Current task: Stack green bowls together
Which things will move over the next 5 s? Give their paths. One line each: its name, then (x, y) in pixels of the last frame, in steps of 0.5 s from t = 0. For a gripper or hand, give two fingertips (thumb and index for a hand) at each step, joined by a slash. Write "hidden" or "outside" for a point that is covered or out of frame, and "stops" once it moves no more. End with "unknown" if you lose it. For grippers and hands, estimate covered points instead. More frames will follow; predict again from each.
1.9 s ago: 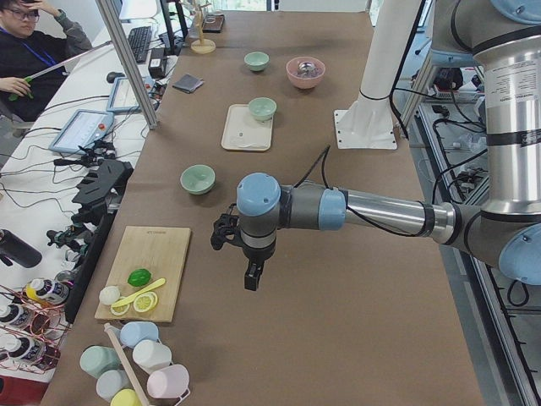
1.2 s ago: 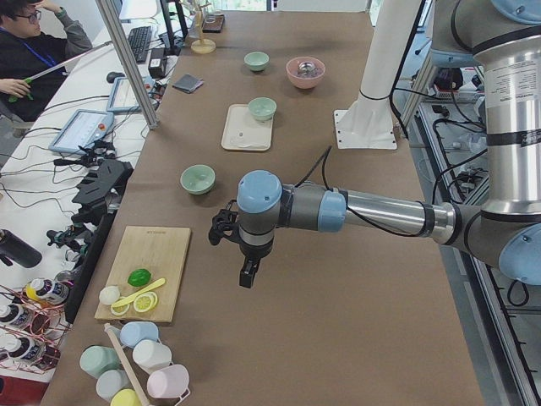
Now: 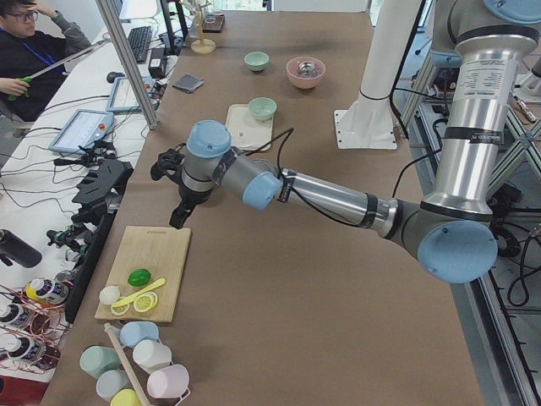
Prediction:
green bowl: hidden (198, 179) (198, 179) (198, 179) (198, 178) (201, 171) (214, 150) (227, 130) (239, 113) (248, 108) (258, 102)
hand on the left: (28, 84)/(27, 91) (27, 89)/(25, 97) (28, 91)/(26, 99) stops
robot's left gripper: (178, 226)/(196, 203) (173, 200)/(189, 180) (186, 194)/(198, 177) (187, 196)/(196, 180) (191, 193)/(195, 185) (193, 186)/(194, 185) (200, 165)/(200, 164) (223, 136)/(224, 135) (248, 115)/(248, 114) (262, 108)/(262, 108) (267, 108)/(267, 108)

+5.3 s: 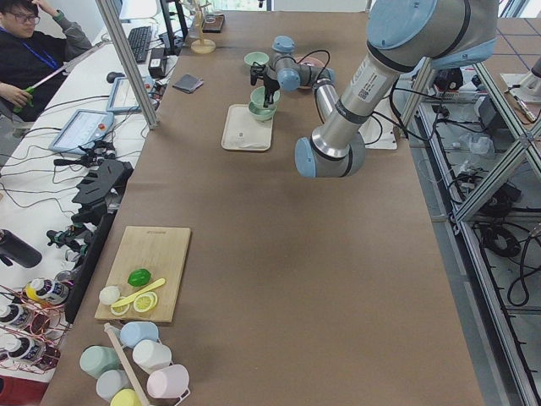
hand on the right: (35, 5)/(30, 1) (35, 5)/(29, 1) (35, 5)/(28, 1) (35, 5)/(28, 1) (35, 5)/(28, 1) (33, 6)/(27, 1) (30, 8)/(24, 3) (28, 10)/(22, 4) stops
robot's left gripper: (265, 108)/(265, 107) (264, 111)/(264, 111) (262, 115)/(262, 114) (262, 115)/(262, 114) (261, 113)/(261, 112) (261, 114)/(261, 113) (261, 114)/(261, 114) (261, 114)/(261, 113) (260, 115)/(261, 102) (257, 115)/(259, 100) (240, 128)/(248, 113)

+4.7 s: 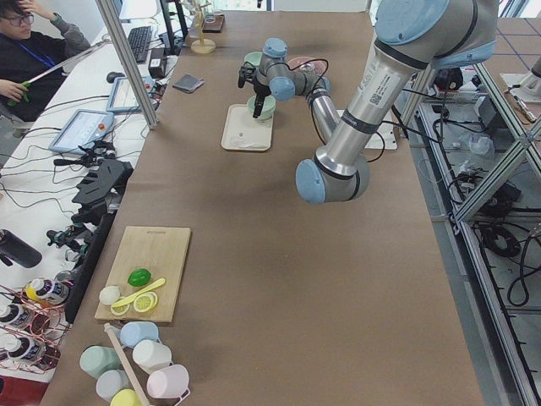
green bowl: (256, 61) (256, 61) (256, 61) (256, 61) (256, 61) (256, 61) (256, 61) (257, 61) (259, 61) (254, 59) (244, 55)
robot's left gripper: (254, 118)/(257, 103) (230, 138)/(240, 123) (201, 208)/(219, 188) (218, 265)/(234, 239) (223, 272)/(239, 246) stops
robot's right gripper: (259, 9)/(259, 3) (259, 14)/(260, 9) (260, 24)/(261, 18) (258, 34)/(258, 27) (255, 46)/(255, 39) (256, 54)/(257, 46) (258, 58)/(258, 53) (258, 58)/(259, 53) (259, 58)/(260, 53) (258, 55)/(258, 55) (247, 49)/(247, 49)

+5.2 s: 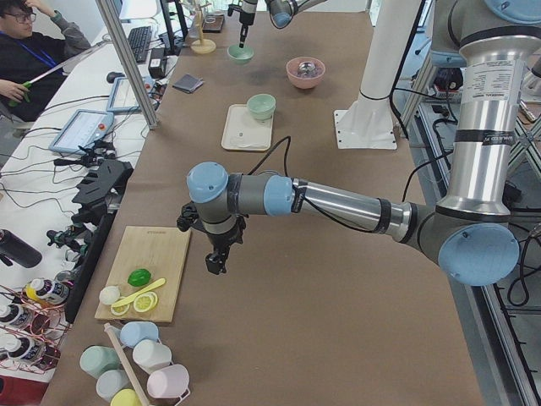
green bowl: (240, 54) (231, 55) (237, 69) (248, 85) (253, 89) (258, 94) (261, 98) (261, 99) stops
robot's left gripper: (223, 270)/(239, 244) (228, 276)/(243, 249) (231, 279)/(245, 252) (233, 283)/(247, 255) stops
robot's right gripper: (242, 48)/(242, 48) (231, 47)/(231, 47) (236, 62)/(236, 61) (250, 79)/(250, 78) (258, 86)/(258, 86) (259, 88)/(259, 88) (260, 90)/(260, 89) (260, 90)/(260, 90) (259, 91)/(259, 91) stops

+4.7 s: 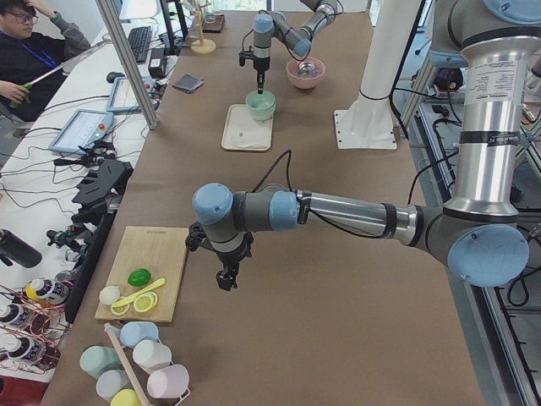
robot's right gripper: (258, 94)/(258, 94) (259, 95)/(259, 94) (259, 95)/(259, 94) (260, 96)/(260, 95) (260, 97)/(260, 96) (258, 97)/(259, 92) (252, 82)/(253, 75) (242, 62)/(246, 55) (245, 45)/(247, 37) (254, 27)/(255, 19) (272, 17)/(272, 9)

